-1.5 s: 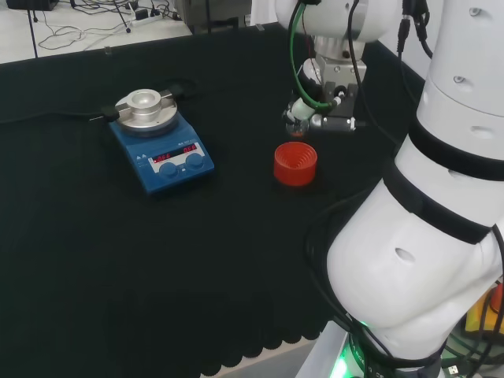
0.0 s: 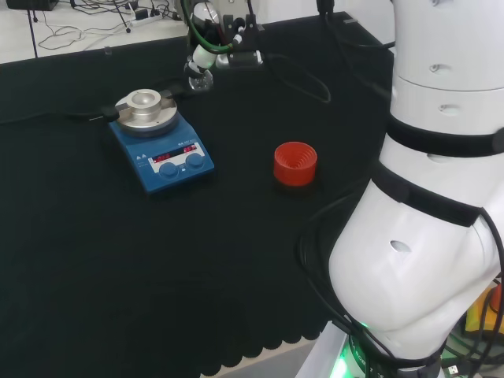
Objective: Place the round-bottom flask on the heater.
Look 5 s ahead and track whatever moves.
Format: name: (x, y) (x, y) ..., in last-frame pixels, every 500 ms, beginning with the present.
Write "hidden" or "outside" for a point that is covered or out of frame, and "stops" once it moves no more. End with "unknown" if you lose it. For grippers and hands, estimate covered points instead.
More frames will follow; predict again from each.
clear glass round-bottom flask: (200, 79) (183, 79) (166, 80) (154, 82) (145, 85) (141, 87) (139, 86) (141, 91) (143, 96) stops
robot's hand: (199, 67) (182, 67) (163, 68) (153, 71) (142, 73) (138, 75) (137, 78) (138, 81) (139, 86) (136, 75) (141, 68)

